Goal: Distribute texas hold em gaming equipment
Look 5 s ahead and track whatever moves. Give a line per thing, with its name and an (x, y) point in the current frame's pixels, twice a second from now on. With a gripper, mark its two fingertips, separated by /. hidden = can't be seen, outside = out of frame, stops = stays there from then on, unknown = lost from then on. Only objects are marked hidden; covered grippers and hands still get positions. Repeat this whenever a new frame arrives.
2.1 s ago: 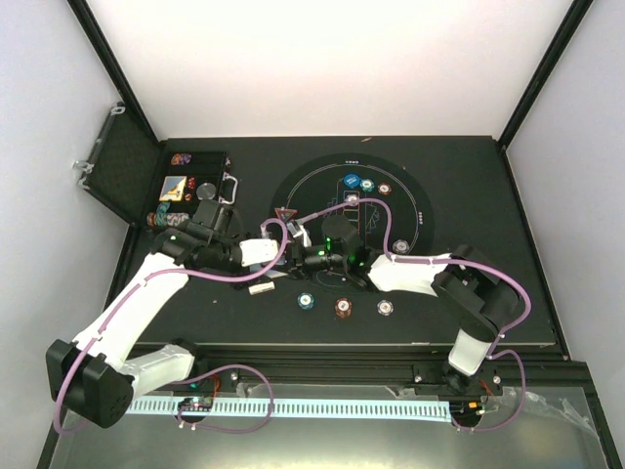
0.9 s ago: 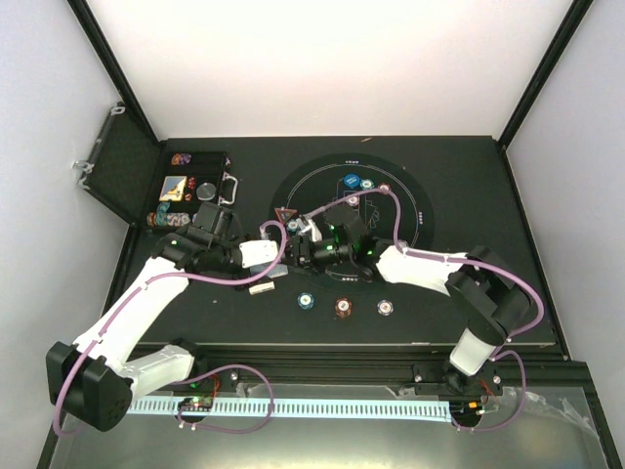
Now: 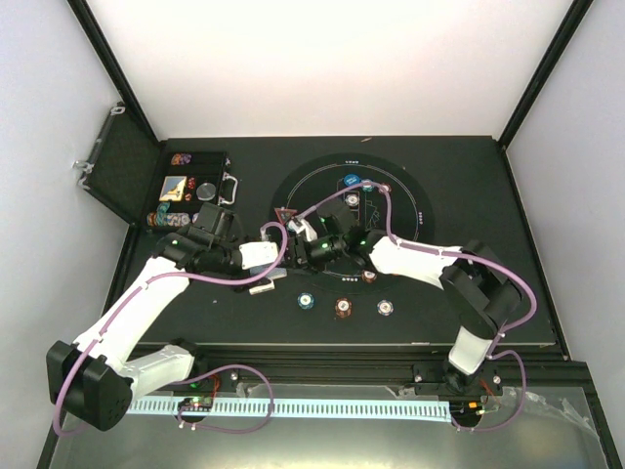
deck of blue-backed cards: (270, 268) (270, 269) (270, 269) (270, 269) (268, 266) (265, 267) (262, 274) stops
blue-backed playing card: (272, 267) (275, 267) (275, 267) (275, 267) (284, 255) (291, 229) (290, 200) stops
blue-backed playing card: hidden hidden hidden hidden (267, 263) (265, 266) (262, 273) stops
left gripper: (267, 263)/(266, 276) (267, 264)/(265, 277) (267, 264)/(265, 277) (267, 264)/(265, 277) (265, 261)/(263, 276) (262, 262)/(260, 278) (258, 269)/(256, 285) stops
right gripper: (278, 255)/(282, 270) (286, 254)/(290, 266) (287, 259)/(289, 265) (282, 263)/(283, 267) (292, 253)/(293, 257) (300, 229)/(301, 233) (295, 200)/(296, 204) (296, 200)/(298, 204) (290, 229)/(300, 243) (278, 263)/(288, 279) (266, 272)/(274, 285)

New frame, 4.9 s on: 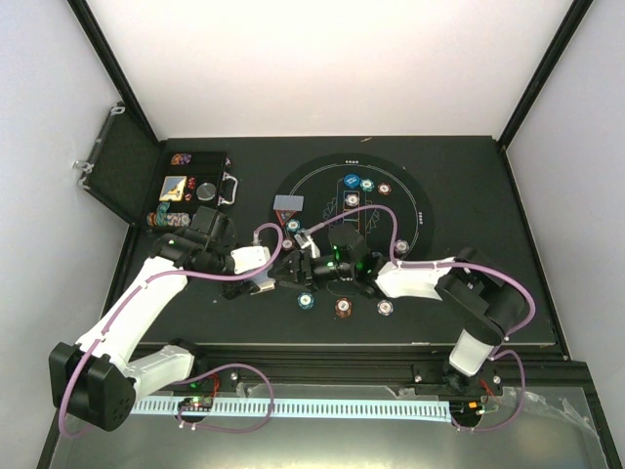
blue-backed playing card: (262, 275) (262, 275) (262, 275) (263, 274) (269, 271) (279, 265) (316, 249) (349, 244) (355, 250) stops
right gripper: (269, 272)/(276, 284) (259, 274)/(267, 286) (257, 276)/(263, 286) (261, 273)/(264, 280) (271, 267)/(272, 271) (283, 259)/(284, 263) (323, 244)/(323, 248) (353, 241)/(354, 244) (364, 235)/(373, 250) (323, 237)/(336, 254) (279, 255)/(289, 271)

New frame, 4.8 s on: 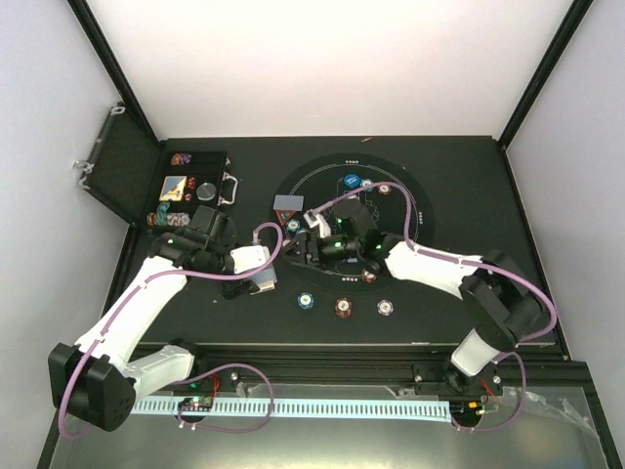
blue-backed playing card: (263, 275) (263, 275) (263, 275) (265, 273) (272, 269) (283, 263) (308, 231) (343, 185) (351, 182) stops
right gripper: (283, 251)/(294, 267) (271, 262)/(279, 279) (264, 267)/(273, 281) (264, 269)/(269, 276) (271, 265)/(272, 269) (282, 258)/(283, 262) (307, 225)/(308, 229) (340, 181)/(341, 184) (349, 177)/(350, 181) (350, 174)/(353, 178) (352, 170)/(360, 179)

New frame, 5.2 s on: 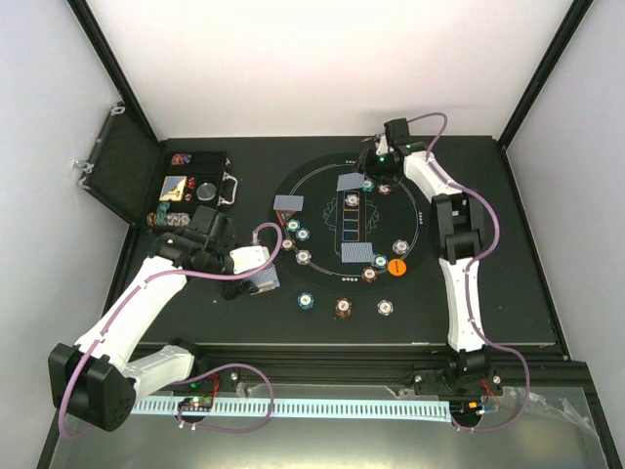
ace of hearts card: (265, 279) (265, 279) (265, 279) (265, 279) (265, 279) (255, 306) stops
blue-backed playing card: hidden hidden hidden hidden hidden (263, 274) (263, 274) (264, 273) (266, 272) (278, 266) (298, 243)
right gripper: (355, 166)/(368, 180) (338, 192)/(348, 208) (291, 249)/(303, 267) (271, 262)/(280, 278) (272, 266)/(284, 282) (264, 270)/(275, 283) (264, 272)/(274, 284) (263, 272)/(269, 280) (263, 270)/(265, 274) (274, 261)/(275, 265) (294, 239)/(295, 243)

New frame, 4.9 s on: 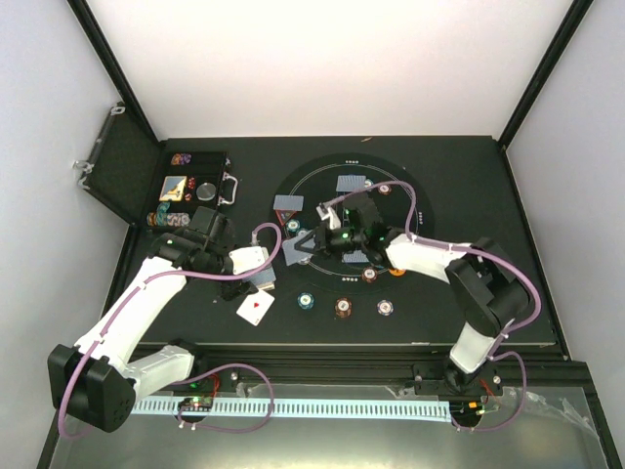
blue-backed playing card: (299, 248) (290, 205) (277, 201) stops
blue-backed playing card: (262, 274) (262, 274) (262, 274) (262, 274) (262, 274) (262, 274) (265, 272) (295, 262) (332, 248) (357, 240) (357, 244)
right gripper: (295, 244)/(296, 248) (286, 202)/(287, 206) (291, 198)/(301, 207) (288, 226)/(300, 240) (277, 253)/(287, 270) (264, 264)/(276, 278) (263, 269)/(267, 276) (292, 260)/(293, 264) (330, 245)/(331, 249) (346, 236)/(349, 242) (322, 238)/(331, 250)

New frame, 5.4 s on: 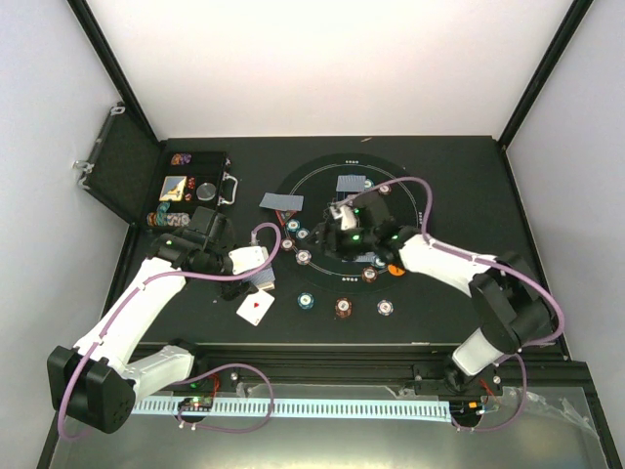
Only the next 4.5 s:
blue-backed playing card: (262, 274) (262, 274) (261, 271) (271, 267) (285, 260) (300, 245) (283, 269) (278, 291) (276, 306) (276, 306)
right gripper: (305, 239)/(317, 256) (270, 259)/(282, 274) (259, 270)/(266, 278) (269, 266)/(270, 270) (284, 255)/(285, 259) (304, 238)/(305, 242) (288, 261)/(289, 265) (285, 272)/(291, 279) (287, 275)/(299, 287) (284, 265)/(295, 282)

